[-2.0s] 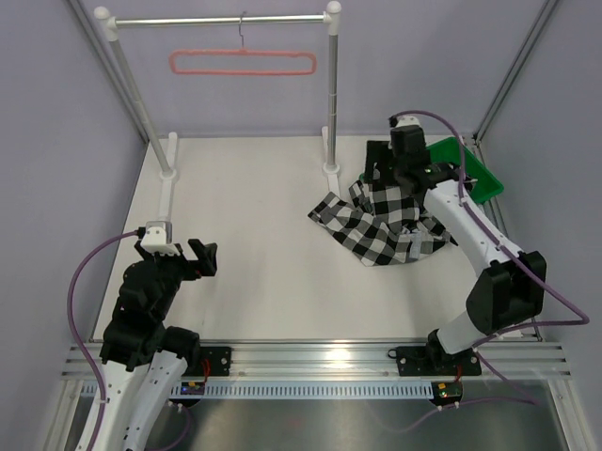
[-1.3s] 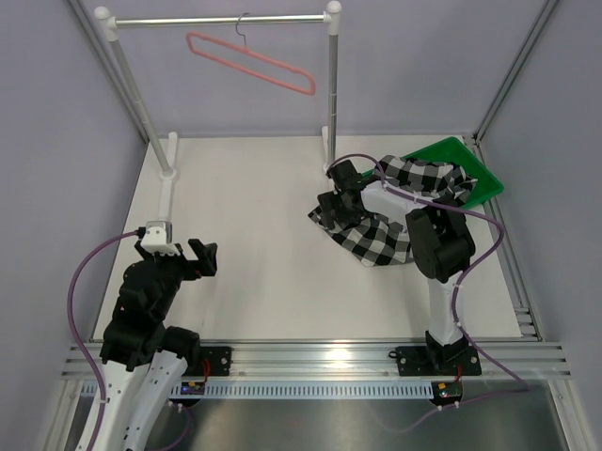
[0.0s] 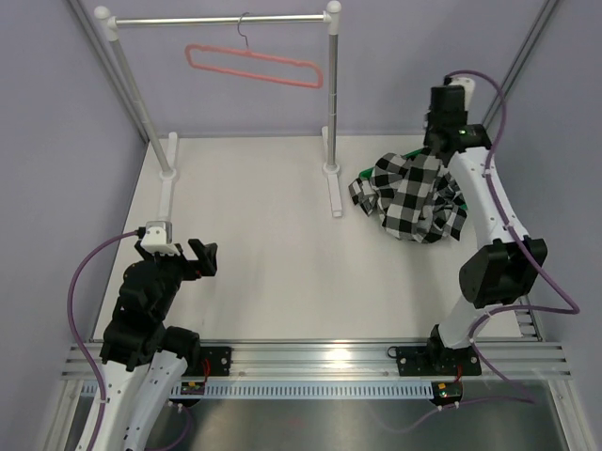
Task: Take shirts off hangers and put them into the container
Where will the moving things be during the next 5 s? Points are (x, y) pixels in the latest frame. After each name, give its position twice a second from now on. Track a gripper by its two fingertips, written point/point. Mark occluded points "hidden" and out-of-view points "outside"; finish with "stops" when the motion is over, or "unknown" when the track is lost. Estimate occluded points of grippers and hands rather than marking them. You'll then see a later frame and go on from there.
black and white checkered shirt: (412, 197) (422, 195) (420, 195) (421, 195) (421, 195) (422, 195) (422, 195) (423, 195) (423, 195) (427, 195) (432, 196)
robot's right gripper: (440, 140)/(440, 140) (462, 167)/(462, 167) (442, 185)/(452, 191) (411, 150)/(437, 157) (354, 191)/(378, 191) (358, 210)/(379, 214) (361, 208)/(380, 212) (364, 203)/(379, 207) (373, 204)/(373, 204) (375, 185)/(375, 185) (419, 176)/(419, 176)

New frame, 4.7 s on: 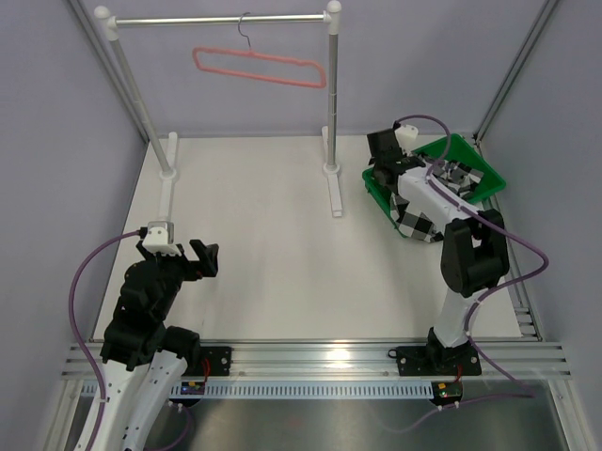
robot's right gripper: (388, 175)/(388, 175) (431, 181)/(431, 181) (433, 200)/(433, 200) (427, 188)/(437, 194) (413, 155)/(425, 159) (398, 152)/(407, 156) (415, 171)/(423, 176) (422, 162)/(432, 168) (434, 189)/(455, 206) (420, 213)/(439, 231) (436, 209)/(436, 210)

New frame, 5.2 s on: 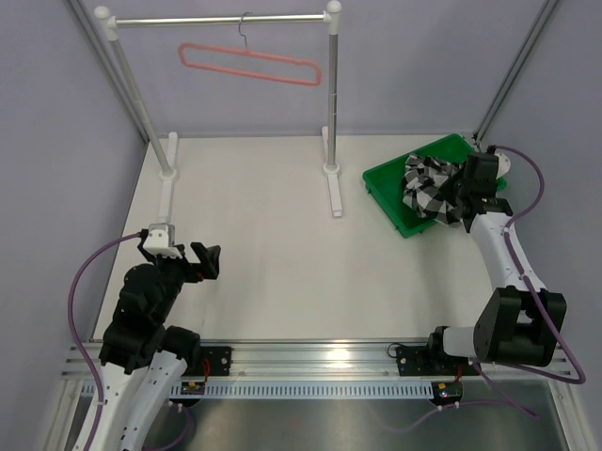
black and white checkered shirt: (439, 188) (435, 182) (431, 190) (432, 190) (432, 190) (430, 188) (428, 185) stops
robot's right gripper: (444, 188)/(444, 188) (439, 169)/(439, 169) (420, 194)/(421, 195) (427, 168)/(437, 176) (452, 204)/(459, 212) (441, 201)/(445, 206) (435, 196)/(440, 201) (427, 196)/(435, 204) (442, 175)/(453, 185) (470, 152)/(499, 173) (492, 186)/(524, 208)

